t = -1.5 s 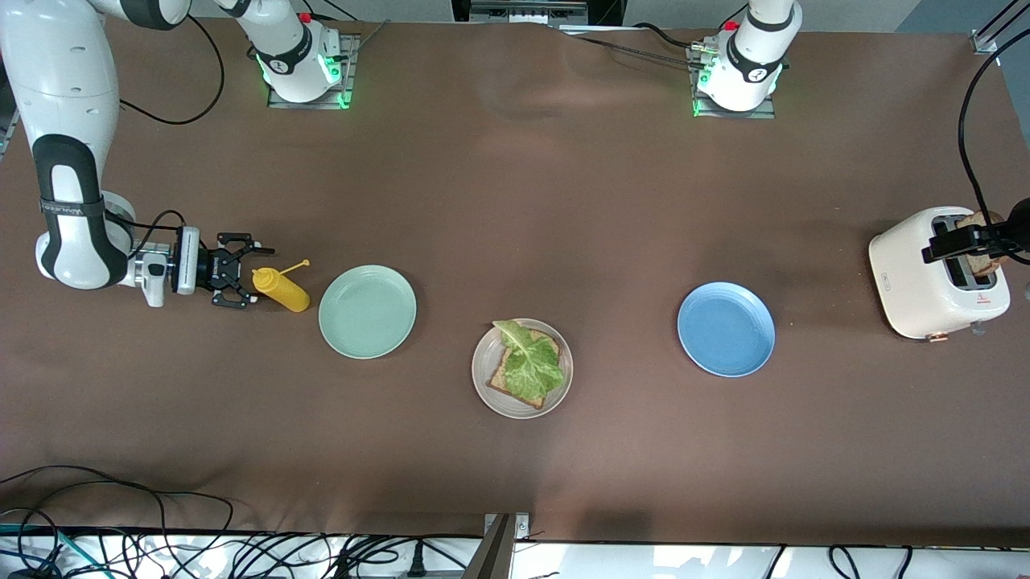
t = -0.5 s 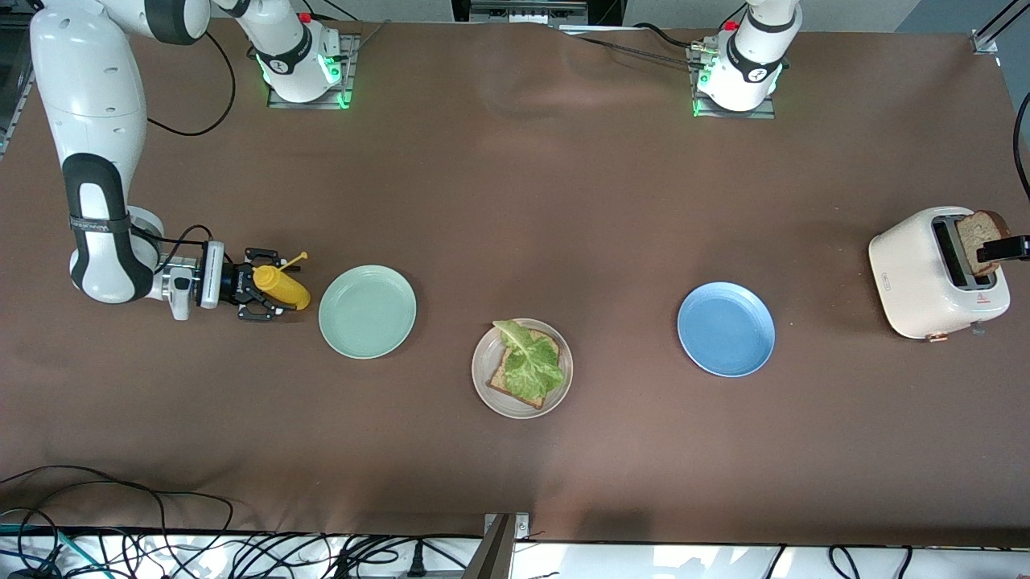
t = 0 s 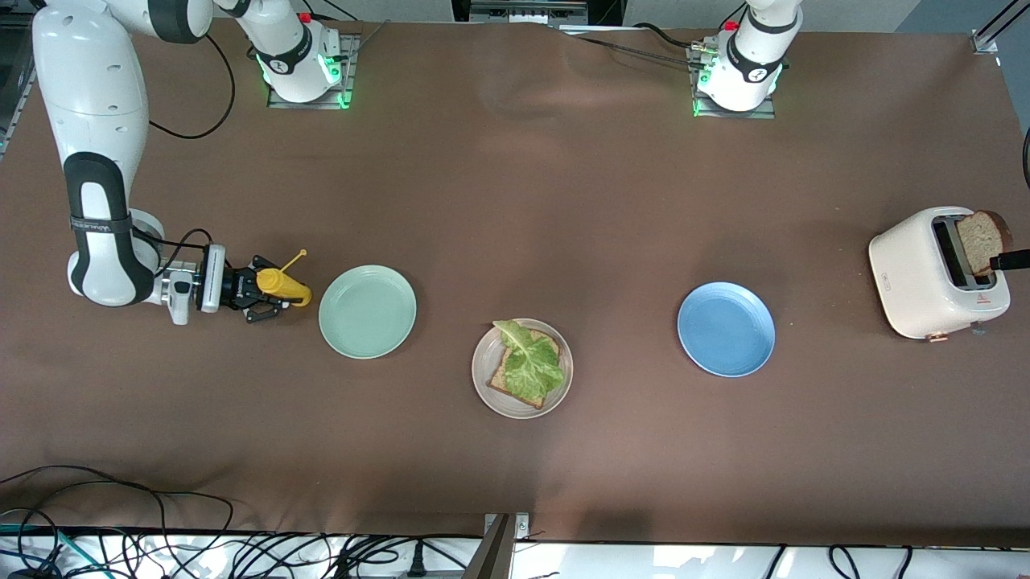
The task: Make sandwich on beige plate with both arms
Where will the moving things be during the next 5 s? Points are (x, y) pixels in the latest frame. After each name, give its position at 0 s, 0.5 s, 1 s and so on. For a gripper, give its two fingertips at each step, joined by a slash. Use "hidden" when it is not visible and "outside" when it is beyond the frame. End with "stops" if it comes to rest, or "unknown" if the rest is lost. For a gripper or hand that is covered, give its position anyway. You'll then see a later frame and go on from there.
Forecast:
yellow mustard bottle: (283, 286) (288, 289) (296, 291) (335, 288) (384, 283) (414, 274) (414, 271) (419, 294) (425, 309) stops
toasted bread slice: (977, 244) (977, 244) (977, 244) (977, 244) (977, 244) (977, 245) (987, 246) (998, 252) (982, 260) (957, 270) (950, 272)
robot's left gripper: (995, 263)/outside (993, 258)/outside (989, 255)/outside (979, 253)/(1022, 249) (975, 245)/(1002, 243) (985, 244)/(991, 243) (1001, 247)/(1007, 247) outside (1007, 249)/(1012, 249) (983, 257)/(987, 257) (975, 259)/(979, 259)
robot's right gripper: (301, 301)/(302, 287) (285, 306)/(286, 292) (297, 301)/(299, 289) (323, 291)/(327, 279) (354, 282)/(361, 271) (381, 268)/(387, 257) (394, 276)/(401, 265) (403, 301)/(408, 291) (399, 317)/(403, 307) stops

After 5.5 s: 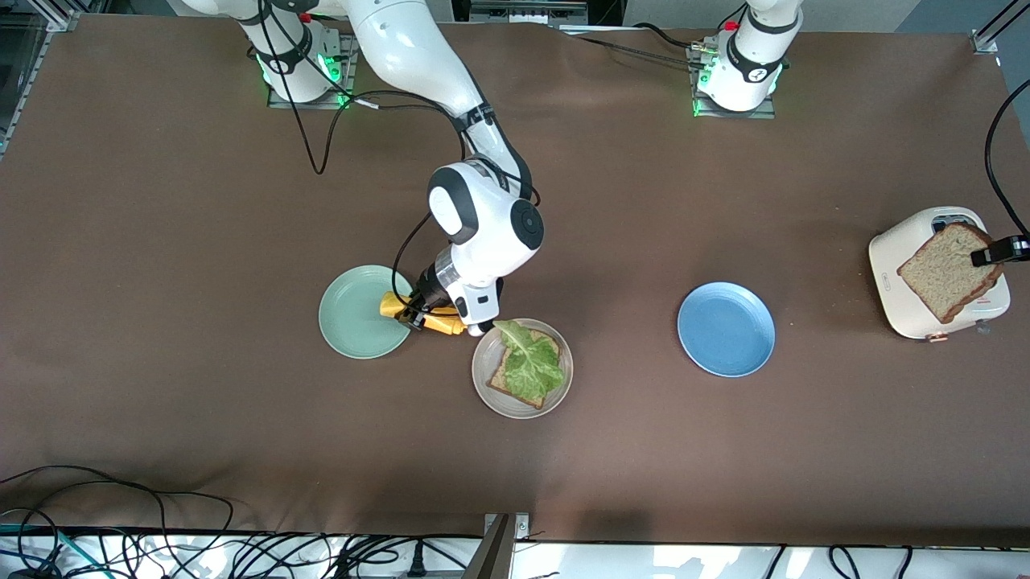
yellow mustard bottle: (422, 314) (391, 304) (384, 304) (324, 292) (288, 285) (272, 285) (282, 288) (290, 285) stops
toasted bread slice: (948, 272) (937, 274) (853, 281) (742, 301) (631, 345) (562, 376) (531, 376) (520, 371) stops
robot's left gripper: (974, 259)/(978, 259) (963, 261)/(967, 261) (876, 270)/(880, 269) (756, 290)/(760, 289) (642, 336)/(645, 334) (571, 366)/(574, 364) (542, 366)/(544, 363) (522, 357)/(525, 355) (525, 358)/(528, 356) stops
robot's right gripper: (396, 320)/(401, 310) (375, 311)/(382, 301) (350, 295)/(357, 283) (300, 287)/(304, 274) (289, 291)/(288, 278) (285, 294)/(282, 283) (300, 295)/(296, 284) (310, 291)/(306, 280) (305, 299)/(298, 274) (280, 309)/(270, 269) (230, 314)/(220, 272)

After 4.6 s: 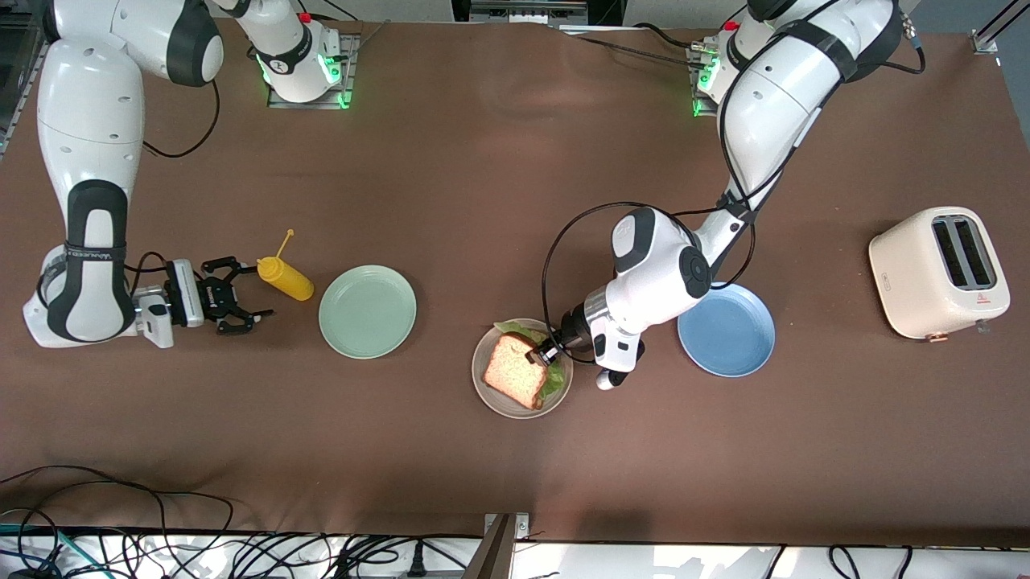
robot's left gripper: (526, 358)/(529, 356) (531, 354)/(534, 352) (533, 345)/(535, 343) (533, 347)/(538, 342) (528, 354)/(549, 335) (532, 354)/(560, 330) (574, 349)/(608, 328) (669, 342)/(709, 325) (742, 315)/(792, 300) (813, 305)/(871, 299) (867, 291)/(927, 286)
robot's right gripper: (271, 309)/(261, 269) (216, 315)/(207, 271) (173, 307)/(180, 258) (141, 280)/(168, 234) (120, 251)/(169, 222) (105, 218)/(162, 204) (101, 206)/(163, 199) (81, 187)/(148, 182) (78, 187)/(145, 182) stops

